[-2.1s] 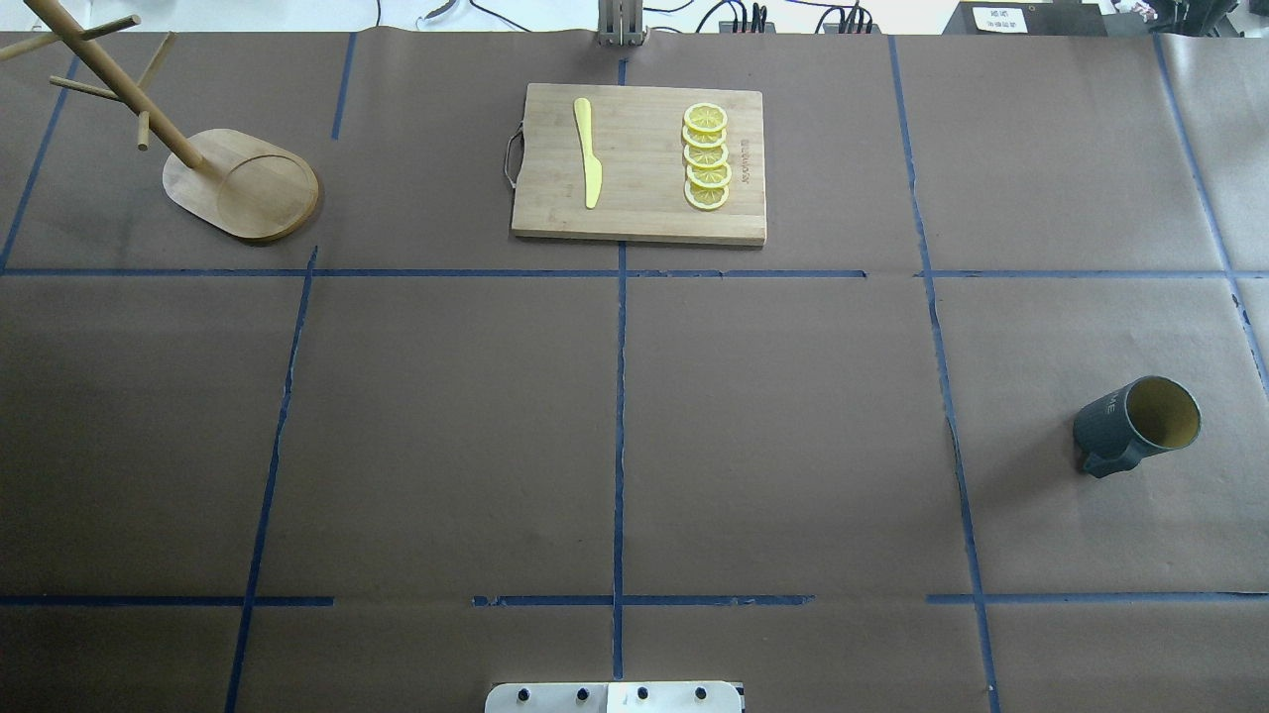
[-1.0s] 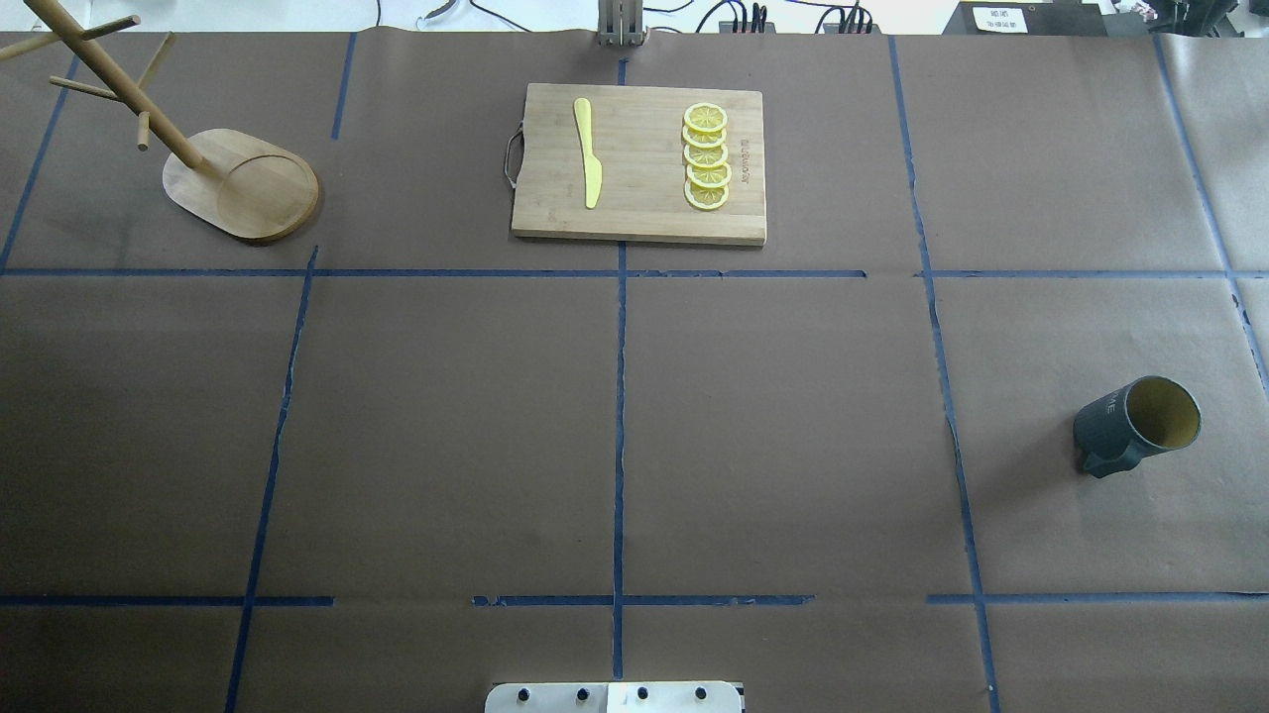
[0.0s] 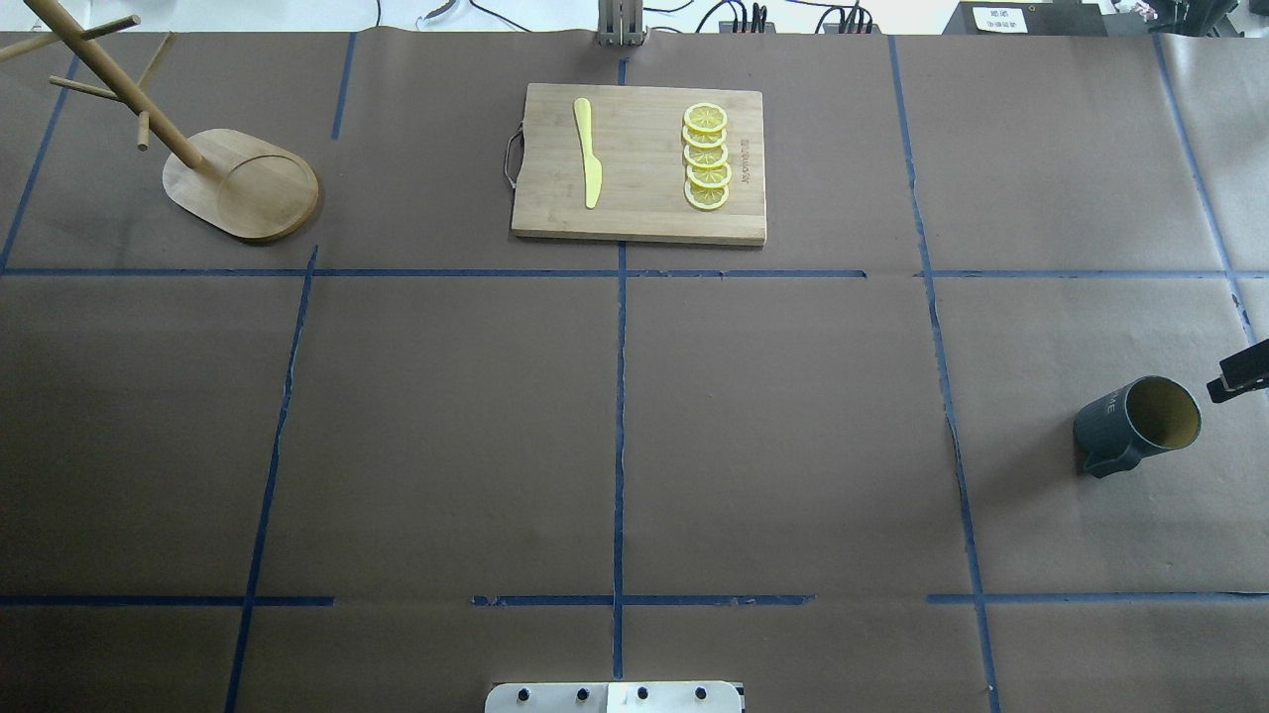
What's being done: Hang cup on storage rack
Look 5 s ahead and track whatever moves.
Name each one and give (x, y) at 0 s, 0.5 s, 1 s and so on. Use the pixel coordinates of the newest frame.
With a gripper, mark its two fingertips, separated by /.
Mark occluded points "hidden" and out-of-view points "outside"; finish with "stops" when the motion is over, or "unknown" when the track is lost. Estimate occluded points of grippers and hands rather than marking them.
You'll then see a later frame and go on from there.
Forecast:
dark teal cup: (1136, 424) (1136, 424) (1136, 425) (1136, 428) (1047, 389) (823, 377) (716, 385) (640, 393) (630, 396) stops
robot's right gripper: (1229, 391)/outside (1181, 394)/(1254, 400) (1174, 414)/(1233, 416) (1193, 419)/(1198, 420) (1097, 380)/(1101, 381) (874, 377)/(878, 379) (711, 395)/(715, 396) (674, 402)/(678, 404) (671, 400)/(674, 402) (666, 398)/(670, 399) (655, 394)/(669, 401)

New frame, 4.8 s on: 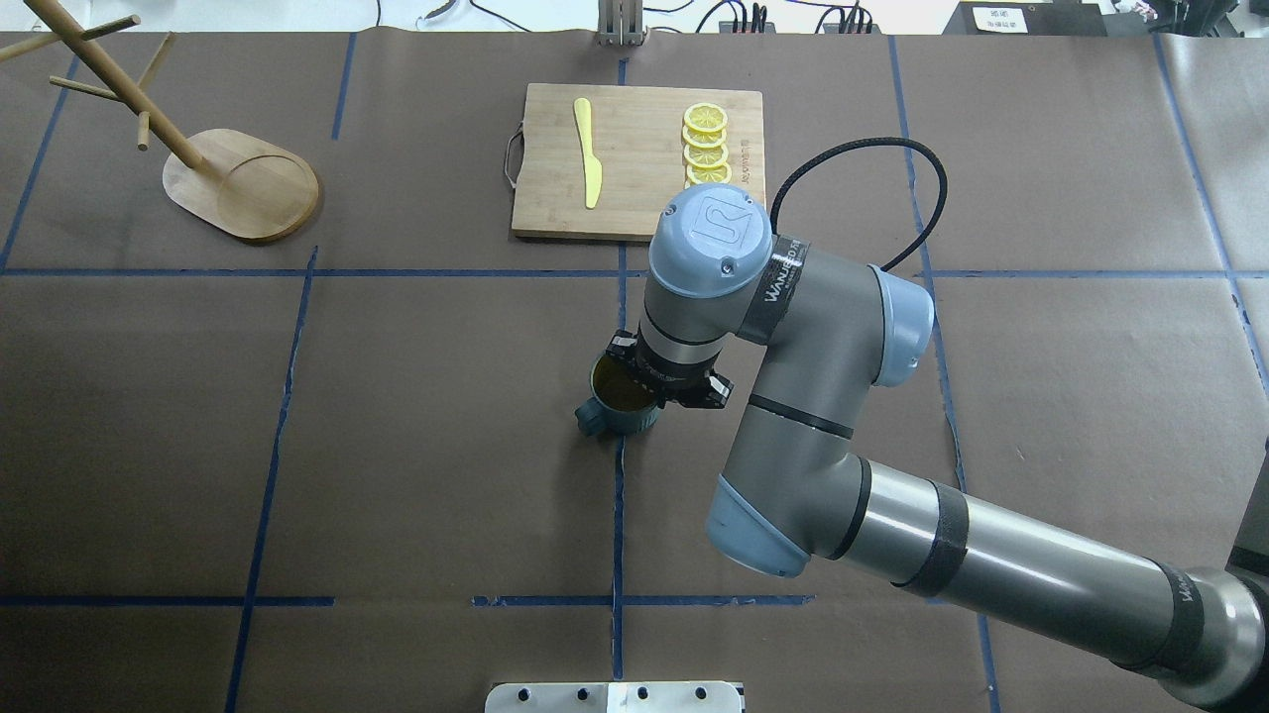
robot's left gripper: outside outside outside/(7, 316) (245, 288)/(284, 343) (427, 338)/(469, 400) (526, 370)/(573, 427) (550, 398)/(597, 451) (556, 401)/(600, 447) (561, 398)/(599, 437) (572, 412)/(593, 433) (581, 418)/(592, 429)
robot's right gripper: (663, 397)/(667, 399) (638, 378)/(681, 399) (698, 329)/(774, 371) (768, 294)/(844, 339) (801, 279)/(877, 325) (808, 274)/(884, 320) (812, 275)/(888, 321) (837, 271)/(913, 318) (892, 250)/(967, 298) (901, 250)/(977, 297) (902, 251)/(978, 298)

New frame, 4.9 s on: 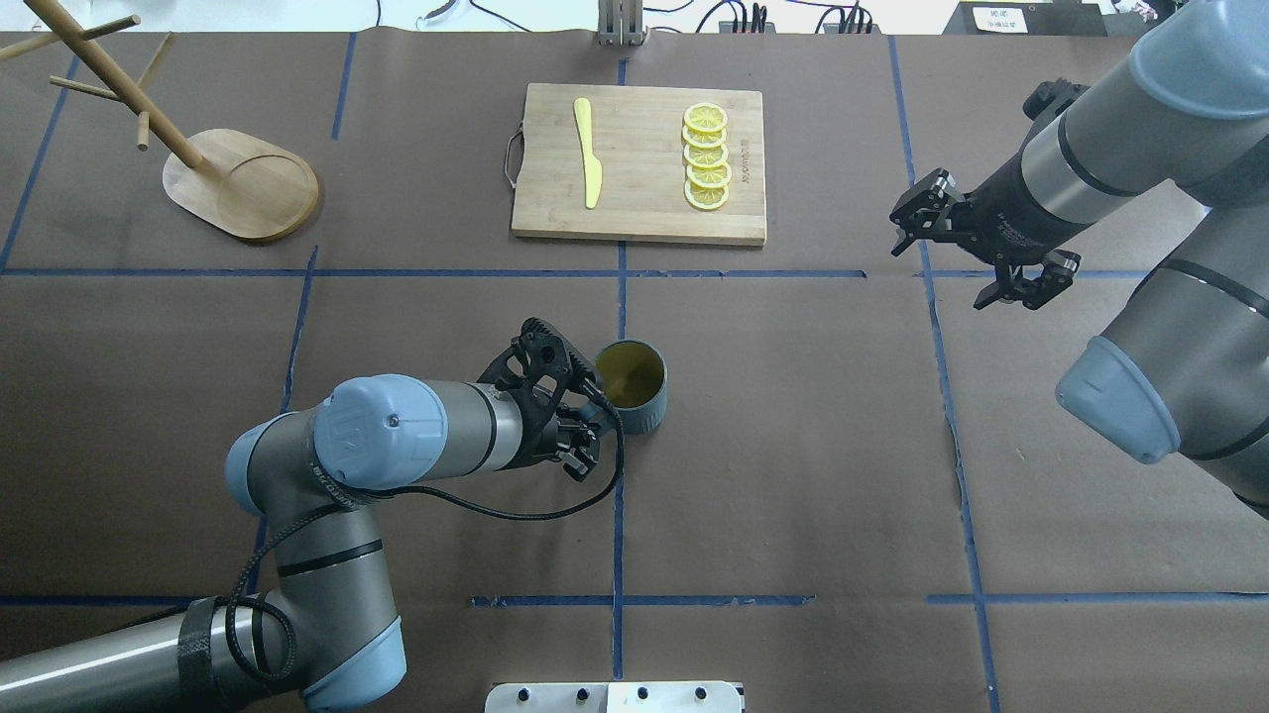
dark teal cup: (627, 386) (604, 319) (540, 246) (493, 191) (465, 158) (427, 127) (376, 101) (304, 58) (266, 18) (233, 6) (195, 15)
robot's left gripper: (580, 419)/(591, 430) (562, 360)/(574, 371) (497, 281)/(511, 288) (449, 238)/(463, 241) (442, 210)/(454, 208) (403, 181)/(411, 175) (360, 164)/(364, 153) (299, 121)/(296, 106) (270, 62)/(262, 44) (240, 49)/(229, 31) (207, 58)/(193, 41)
robot's right gripper: (901, 251)/(977, 298) (910, 254)/(986, 301) (938, 259)/(1015, 308) (940, 259)/(1017, 308) (940, 258)/(1017, 307) (941, 256)/(1017, 304) (939, 253)/(1016, 302) (940, 249)/(1018, 298) stops

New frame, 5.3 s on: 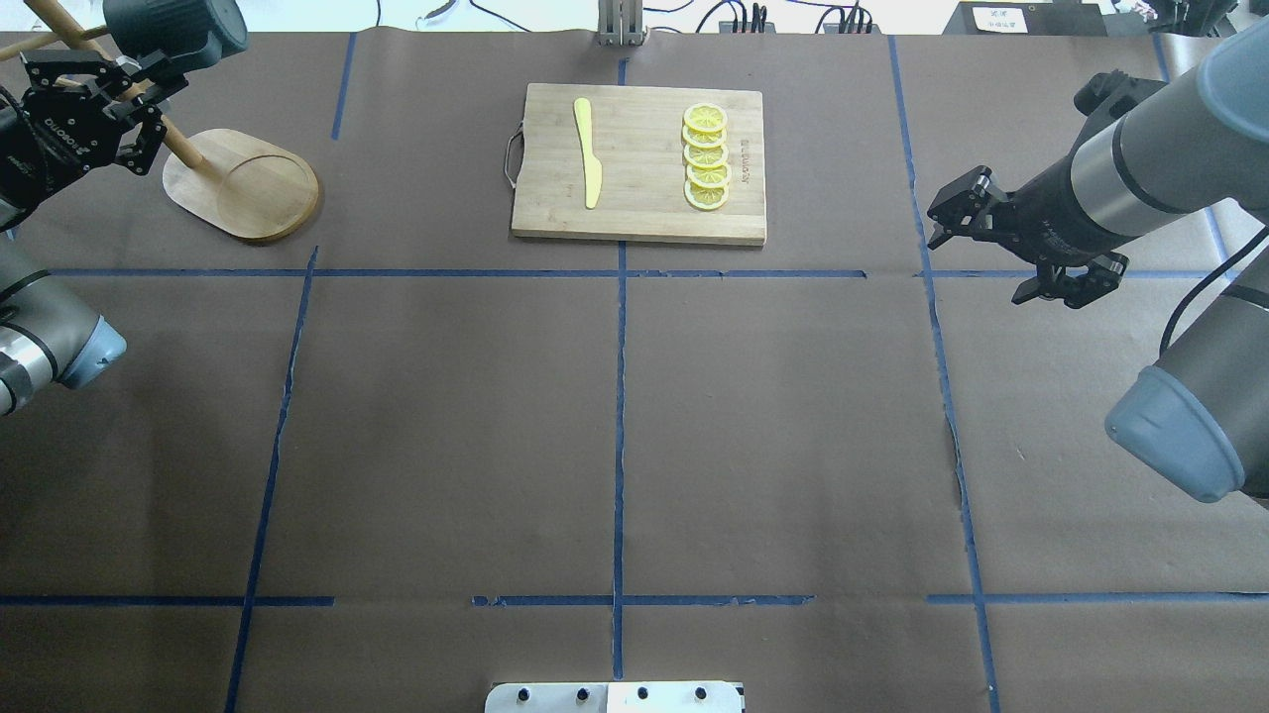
dark teal cup: (174, 24) (170, 23) (166, 22) (153, 37) (141, 52) (139, 53) (147, 46) stops
robot's left gripper: (186, 76)/(173, 59) (173, 87)/(158, 71) (175, 71)/(160, 54) (156, 91)/(141, 75) (149, 101)/(133, 85) (148, 104)/(133, 89) (156, 109)/(127, 79) (162, 130)/(94, 62) (135, 118)/(62, 46) (74, 58)/outside outside

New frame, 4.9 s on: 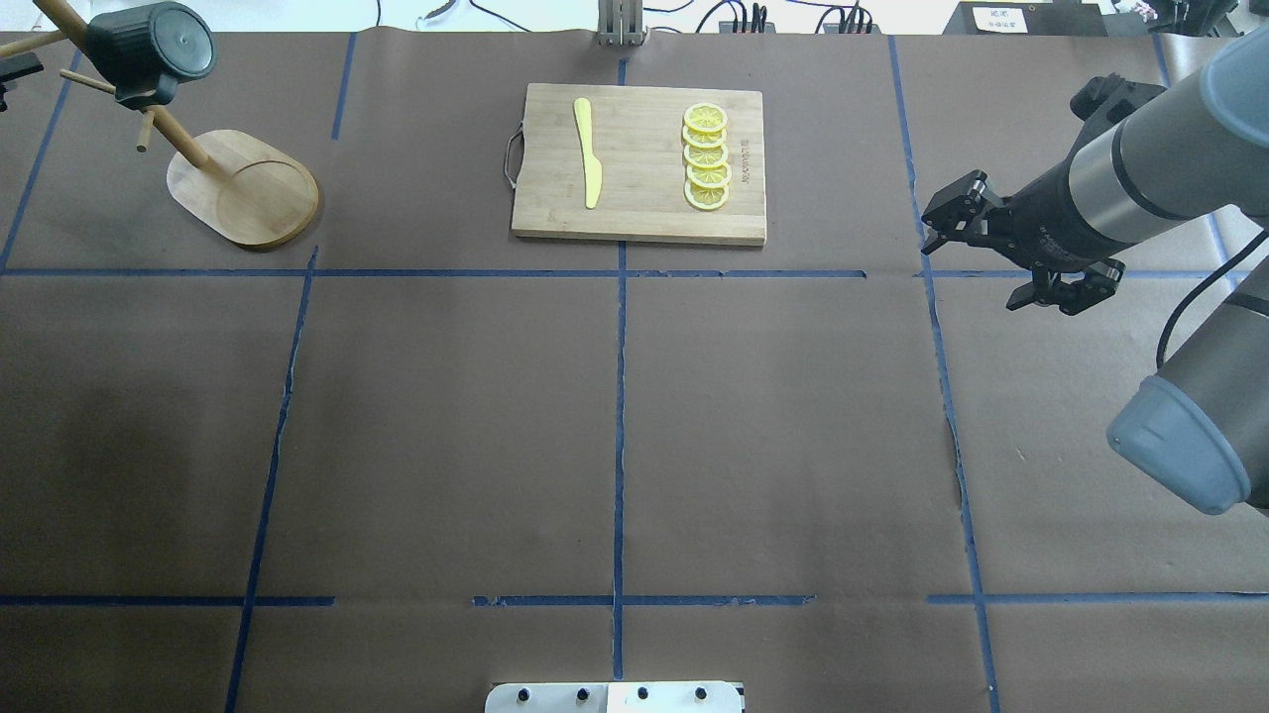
robot's left gripper: (9, 79)/outside outside outside outside outside outside outside outside outside outside outside
robot's right gripper: (931, 248)/(1010, 298) (939, 241)/(1018, 290) (946, 238)/(1026, 285) (958, 229)/(1039, 274) (1033, 210)/(1126, 238) (1144, 204)/(1243, 214) (1252, 198)/outside outside outside outside outside

